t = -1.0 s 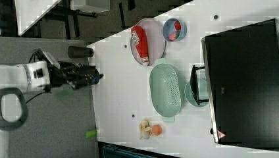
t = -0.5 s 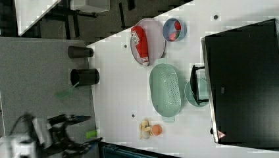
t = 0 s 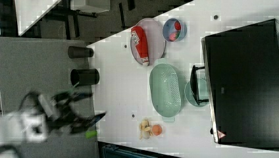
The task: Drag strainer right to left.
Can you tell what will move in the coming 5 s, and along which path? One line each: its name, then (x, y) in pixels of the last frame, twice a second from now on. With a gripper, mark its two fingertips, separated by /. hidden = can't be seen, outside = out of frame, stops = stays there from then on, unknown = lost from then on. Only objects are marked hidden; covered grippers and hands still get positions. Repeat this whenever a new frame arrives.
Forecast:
green oval strainer: (166, 90) (166, 90) (166, 90) (166, 90) (165, 89) (159, 90) (149, 91) (139, 92) (132, 93) (127, 94) (121, 96)
black robot gripper: (93, 94)/(106, 113) (117, 91)/(127, 109) (142, 88)/(148, 106) (164, 85)/(167, 103) (164, 84)/(167, 101) (159, 84)/(162, 101) (149, 86)/(152, 102) (140, 88)/(142, 103) (133, 89)/(135, 104) (127, 90)/(129, 104) (122, 91)/(124, 105)

